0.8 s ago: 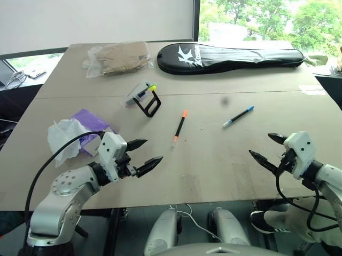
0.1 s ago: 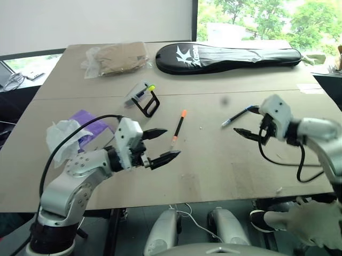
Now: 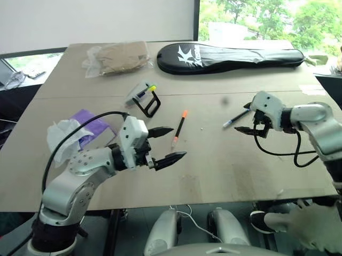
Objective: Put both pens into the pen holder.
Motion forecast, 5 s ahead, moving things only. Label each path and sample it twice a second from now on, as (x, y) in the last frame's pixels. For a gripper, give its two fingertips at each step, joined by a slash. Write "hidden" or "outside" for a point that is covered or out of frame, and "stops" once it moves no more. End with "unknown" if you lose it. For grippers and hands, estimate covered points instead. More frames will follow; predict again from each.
blue and black pen: (238, 117) (238, 117) (221, 116) (204, 115) (198, 120) (176, 74) hidden hidden hidden hidden hidden
orange and black pen: (179, 129) (179, 129) (179, 129) (179, 129) (179, 129) (179, 129) (179, 129) (179, 129) (179, 129) (179, 129) (177, 119)
left gripper: (174, 129)/(187, 153) (174, 133)/(188, 156) (181, 127)/(195, 145) (189, 122)/(203, 134) (197, 120)/(202, 125) (180, 76)/(183, 79) (162, 62)/(171, 71) (147, 59)/(162, 75) (163, 75)/(182, 91) (170, 103)/(183, 111) (176, 113)/(180, 115)
right gripper: (244, 107)/(234, 127) (239, 110)/(237, 124) (220, 108)/(218, 116) (202, 106)/(199, 108) (196, 113)/(194, 115) (222, 107)/(209, 122) (229, 106)/(212, 126) (228, 108)/(210, 129) (230, 112)/(212, 134) (235, 121)/(217, 142) (237, 125)/(219, 146)

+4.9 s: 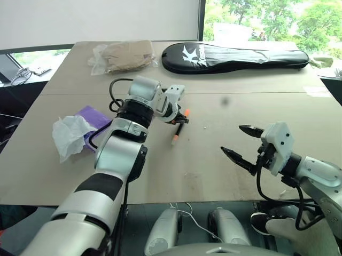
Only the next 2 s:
orange and black pen: (180, 127) (163, 86) (152, 64) (150, 74) (146, 86)
left gripper: (178, 122)/(183, 123) (167, 77)/(170, 81) (160, 54)/(163, 58) (153, 60)/(161, 69) (142, 59)/(160, 85)
right gripper: (239, 126)/(221, 147) (231, 119)/(213, 141) (226, 115)/(209, 138) stops

